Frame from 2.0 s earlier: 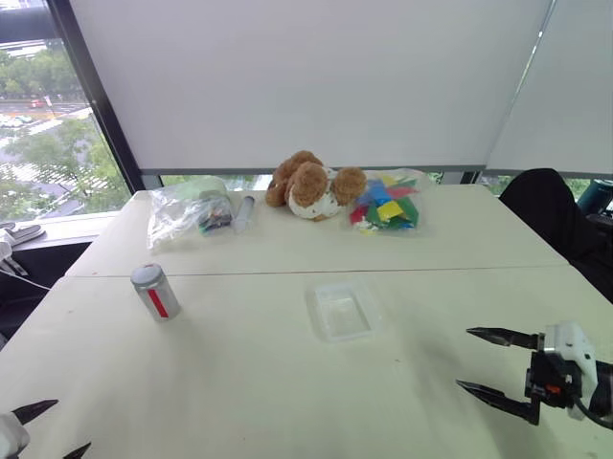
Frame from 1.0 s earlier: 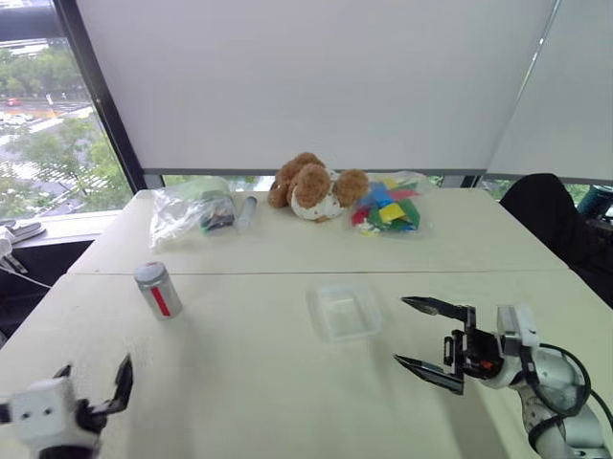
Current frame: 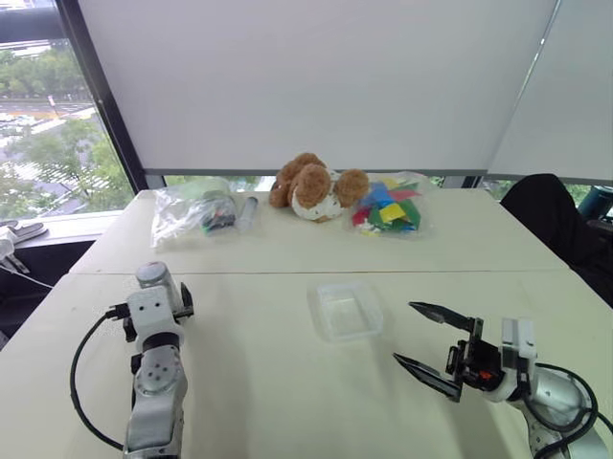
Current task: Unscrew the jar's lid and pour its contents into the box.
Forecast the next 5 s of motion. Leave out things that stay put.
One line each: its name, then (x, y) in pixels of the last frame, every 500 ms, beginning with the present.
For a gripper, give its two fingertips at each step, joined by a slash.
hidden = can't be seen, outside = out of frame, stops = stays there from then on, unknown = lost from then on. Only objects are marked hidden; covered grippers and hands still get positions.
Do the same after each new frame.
silver jar with red label: (159, 292) (159, 292) (192, 294) (259, 299) (285, 310) (296, 317) (308, 328) (301, 310) (306, 301) stops
round grey jar lid: (150, 273) (152, 272) (188, 271) (257, 272) (284, 282) (296, 288) (309, 299) (301, 283) (305, 276) stops
left gripper: (133, 290)/(182, 281) (140, 283)/(176, 276) (180, 280)/(206, 285) (256, 278)/(273, 302) (282, 286)/(299, 316) (293, 292)/(309, 325) (304, 302)/(320, 339) (297, 287)/(314, 317) (300, 279)/(318, 307) stops
right gripper: (408, 303)/(393, 353) (410, 304)/(393, 353) (381, 284)/(367, 332) (316, 254)/(304, 299) (282, 255)/(269, 296) (282, 268)/(279, 306) (288, 280)/(300, 321) (298, 247)/(301, 297) (286, 245)/(276, 289) (293, 244)/(287, 285) (307, 245)/(302, 283)

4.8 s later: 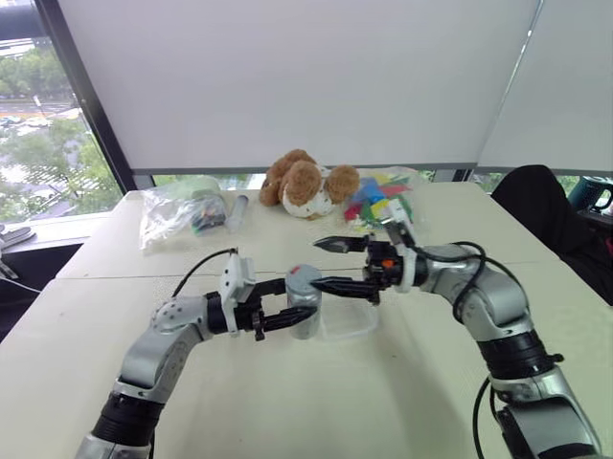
silver jar with red label: (305, 303) (306, 303) (307, 303) (306, 307) (305, 309) (305, 308) (290, 306) (280, 298) (300, 270) (323, 252) (342, 249)
round grey jar lid: (304, 278) (305, 278) (307, 278) (305, 281) (304, 283) (304, 282) (386, 294) (473, 330) (478, 335) stops
left gripper: (300, 282)/(318, 309) (301, 282)/(320, 309) (302, 281)/(321, 309) (301, 285)/(320, 313) (300, 288)/(319, 316) (300, 287)/(319, 315) (285, 286)/(304, 311) (275, 278)/(294, 302) (299, 256)/(312, 280) (328, 249)/(336, 258) (351, 258)/(359, 251)
right gripper: (312, 244)/(308, 282) (299, 246)/(293, 286) (285, 249)/(277, 289) (289, 248)/(283, 288) (288, 255)/(284, 298) (283, 265)/(281, 299) (371, 277)/(362, 301) (467, 312)/(448, 326) (461, 309)/(440, 341) (456, 308)/(434, 348) (452, 306)/(427, 343)

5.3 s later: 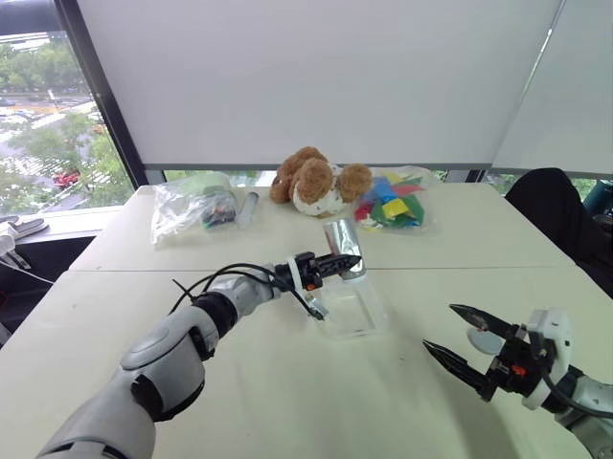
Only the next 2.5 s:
silver jar with red label: (345, 250) (327, 249) (228, 271) (171, 296) (140, 307) (109, 318)
left gripper: (353, 254)/(362, 258) (333, 262)/(335, 239) (218, 254)/(242, 267) (153, 295)/(184, 301) (113, 323)/(150, 327) (72, 350)/(117, 354)
right gripper: (449, 305)/(422, 340) (438, 299)/(413, 336) (397, 291)/(384, 340) (398, 298)/(385, 348) (409, 306)/(396, 355) (420, 314)/(407, 362)

